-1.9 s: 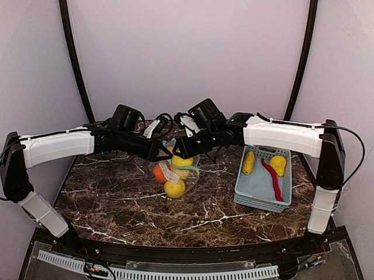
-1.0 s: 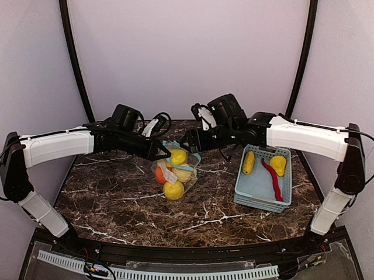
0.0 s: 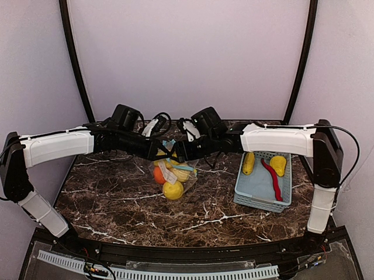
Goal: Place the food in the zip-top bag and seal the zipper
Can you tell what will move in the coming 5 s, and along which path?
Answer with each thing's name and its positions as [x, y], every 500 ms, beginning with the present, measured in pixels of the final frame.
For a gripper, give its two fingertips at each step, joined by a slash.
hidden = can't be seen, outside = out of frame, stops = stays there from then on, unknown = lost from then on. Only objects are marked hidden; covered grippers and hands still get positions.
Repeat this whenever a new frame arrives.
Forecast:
clear zip-top bag with food: [174, 170] [171, 166] [174, 168] [180, 171] [182, 174] [180, 177] [179, 181] [177, 180] [174, 174] [167, 182] [167, 182]
yellow mango: [168, 159] [164, 156] [167, 157] [172, 158] [175, 160] [175, 164] [175, 168] [171, 169] [161, 169] [154, 176] [153, 177]
pale yellow cabbage: [181, 172] [177, 170] [179, 170] [183, 170] [185, 173] [183, 178] [182, 183] [181, 181] [179, 171] [173, 180] [172, 180]
orange fruit: [162, 174] [159, 172] [166, 175] [175, 180] [179, 183] [178, 187] [177, 190] [174, 188] [167, 181] [161, 190] [161, 190]
round yellow lemon: [173, 190] [169, 186] [176, 188] [184, 190] [188, 194] [186, 198] [184, 203] [184, 200] [185, 189] [178, 199] [178, 199]
left gripper: [171, 156]/[171, 154] [166, 151]/[166, 149] [160, 143]/[160, 141] [155, 133]/[155, 132] [155, 133]/[155, 131] [162, 143]/[162, 141] [170, 153]/[170, 151] [166, 156]/[166, 154] [152, 155]/[152, 153] [146, 161]/[146, 159] [145, 162]/[145, 160]
right gripper: [170, 157]/[169, 155] [181, 162]/[181, 159] [183, 163]/[183, 160] [184, 163]/[184, 160] [183, 166]/[183, 164] [181, 175]/[181, 172] [180, 183]/[180, 181] [184, 183]/[184, 181] [196, 176]/[197, 174] [199, 189]/[203, 186] [194, 185]/[196, 181]

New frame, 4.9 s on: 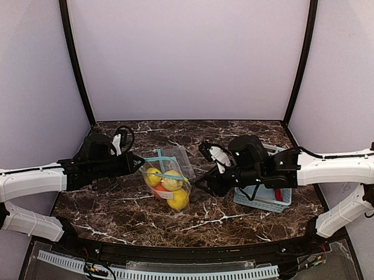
clear zip-top bag with food: [167, 182] [167, 182] [167, 182] [167, 182] [169, 190] [176, 199] stops
yellow mango: [153, 177] [153, 177] [153, 177] [153, 178] [155, 186] [161, 194] [161, 195] stops
pale yellow cabbage: [172, 180] [172, 181] [172, 181] [172, 181] [175, 187] [181, 194] [183, 195] stops
orange fruit: [161, 190] [161, 190] [161, 190] [161, 190] [167, 198] [171, 206] [174, 207] stops
round yellow lemon: [178, 199] [178, 199] [178, 199] [178, 199] [185, 205] [191, 213] [195, 212] stops
left gripper: [145, 162]/[145, 160] [145, 162]/[145, 160] [145, 162]/[145, 160] [145, 163]/[145, 161] [148, 166]/[147, 161] [182, 184]/[179, 168] [198, 192]/[196, 180] [199, 193]/[199, 184] [200, 191]/[199, 187] [200, 190]/[199, 188] [200, 188]/[200, 186]
right gripper: [195, 184]/[197, 181] [188, 186]/[190, 181] [186, 186]/[188, 182] [187, 185]/[188, 183] [191, 189]/[192, 187] [197, 193]/[197, 190] [199, 193]/[199, 191] [200, 194]/[200, 191] [201, 193]/[201, 191] stops

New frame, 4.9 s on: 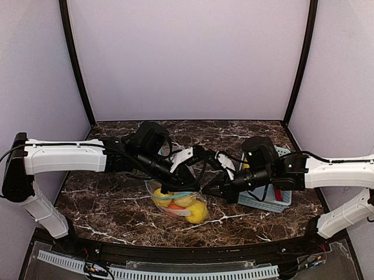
clear zip-top bag with food: [177, 200] [177, 199] [181, 198] [182, 195] [185, 194] [190, 192] [194, 190] [194, 193] [193, 198] [195, 200] [195, 202]
yellow mango: [162, 197] [161, 198] [164, 197] [164, 195] [168, 196] [173, 196] [177, 193] [177, 195] [177, 199] [178, 201] [179, 202]
pale yellow cabbage: [185, 197] [184, 196] [186, 194] [185, 193] [190, 191] [195, 190] [199, 187] [200, 190] [200, 196] [202, 199] [203, 201]
orange fruit: [176, 208] [175, 207] [179, 209] [179, 207] [181, 205] [185, 205] [189, 202] [187, 203] [186, 206] [188, 206] [188, 209]
round yellow lemon: [196, 212] [196, 208] [201, 207] [201, 203] [202, 200] [206, 199] [209, 196] [209, 198] [208, 201] [210, 202] [210, 206]
left gripper: [200, 189]/[200, 187] [200, 185]/[200, 183] [196, 182]/[195, 180] [185, 181]/[185, 179] [180, 182]/[179, 180] [178, 182]/[178, 180] [178, 181]/[178, 178] [179, 184]/[179, 182] [181, 188]/[180, 186] [183, 191]/[182, 188] [184, 189]/[183, 187]
right gripper: [202, 192]/[202, 190] [204, 186]/[204, 185] [207, 183]/[207, 180] [210, 178]/[210, 176] [217, 173]/[217, 171] [222, 172]/[222, 169] [226, 169]/[226, 167] [222, 173]/[226, 166] [208, 182]/[214, 172] [189, 194]/[194, 183] [186, 194]/[189, 185]

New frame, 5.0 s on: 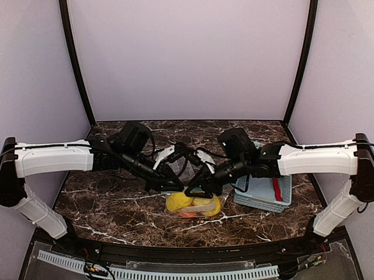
clear zip-top bag with food: [195, 202] [197, 205] [197, 207] [198, 206] [199, 206] [205, 205] [210, 205] [210, 204] [210, 202] [208, 204] [195, 213]
yellow mango: [179, 202] [179, 201] [179, 203] [180, 203] [181, 202] [187, 200] [192, 198] [192, 197] [192, 195] [190, 197] [177, 208]
pale yellow cabbage: [203, 201] [203, 203] [204, 205] [205, 205] [207, 205] [212, 203] [217, 202] [217, 201] [217, 200] [215, 203] [202, 212]
orange fruit: [188, 209] [186, 213] [186, 216] [187, 216] [188, 214] [193, 213] [198, 212] [198, 210] [198, 209] [196, 212] [184, 224]
round yellow lemon: [210, 206] [210, 216] [209, 220] [210, 219] [212, 218] [217, 217] [222, 216] [222, 215] [221, 214] [220, 217] [207, 230]
left gripper: [184, 189]/[183, 187] [184, 188]/[183, 186] [183, 191]/[186, 187] [185, 191]/[186, 184] [187, 188]/[187, 186] [187, 187]/[187, 185] [186, 186]/[187, 183] [185, 183]/[186, 181] [182, 181]/[183, 177] [169, 175]/[166, 160] [146, 157]/[146, 154]
right gripper: [186, 194]/[189, 185] [185, 191]/[186, 188] [185, 192]/[186, 190] [187, 192]/[187, 190] [188, 192]/[189, 189] [194, 190]/[194, 188] [200, 188]/[200, 186] [200, 187]/[201, 185] [200, 186]/[201, 183] [197, 187]/[198, 185] [183, 196]/[183, 194]

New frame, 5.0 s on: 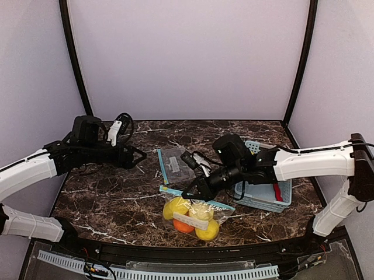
empty clear zip-top bag: [176, 165] [176, 165] [176, 165] [176, 165] [176, 165] [177, 165] [178, 165] [179, 166] [183, 167] [187, 171] [189, 188]
yellow mango: [176, 208] [182, 211] stops
pale yellow cabbage: [201, 212] [209, 213] stops
left gripper: [146, 157]/[146, 154] [146, 160]/[146, 158] [153, 156]/[152, 154] [159, 154]/[159, 150] [163, 152]/[165, 149] [162, 153]/[164, 150] [162, 153]/[163, 151] [168, 148]/[168, 146] [179, 146]/[179, 144] [189, 148]/[189, 146] [193, 164]/[193, 161]
right gripper: [182, 196]/[182, 194] [190, 197]/[190, 195] [198, 184]/[201, 180] [205, 176]/[208, 172] [211, 173]/[213, 170] [214, 175]/[216, 173] [217, 178]/[218, 175] [218, 171]/[221, 166] [217, 159]/[221, 149] [214, 150]/[219, 136] [202, 161]/[204, 151]

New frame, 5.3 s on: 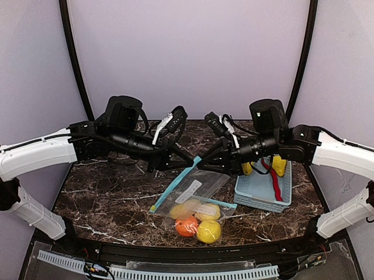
empty clear zip-top bag: [189, 188] [197, 173] [204, 158] [203, 155] [202, 152] [200, 155] [189, 161] [193, 183] [193, 191] [196, 193] [199, 194]
left gripper: [193, 164]/[193, 162] [178, 166]/[174, 159] [163, 167]/[154, 156] [162, 162]/[158, 155] [161, 156]/[161, 153] [161, 156]/[161, 153] [162, 161]/[162, 159] [170, 176]/[170, 173] [168, 183]/[168, 180] stops
right gripper: [198, 166]/[200, 158] [210, 153]/[212, 148] [222, 139]/[223, 137] [225, 136]/[226, 134] [227, 134]/[228, 131] [227, 136]/[229, 132] [221, 144]/[230, 134] [198, 155]/[204, 142] [182, 172]/[183, 164] [174, 176]/[175, 172] [173, 176]/[173, 173]

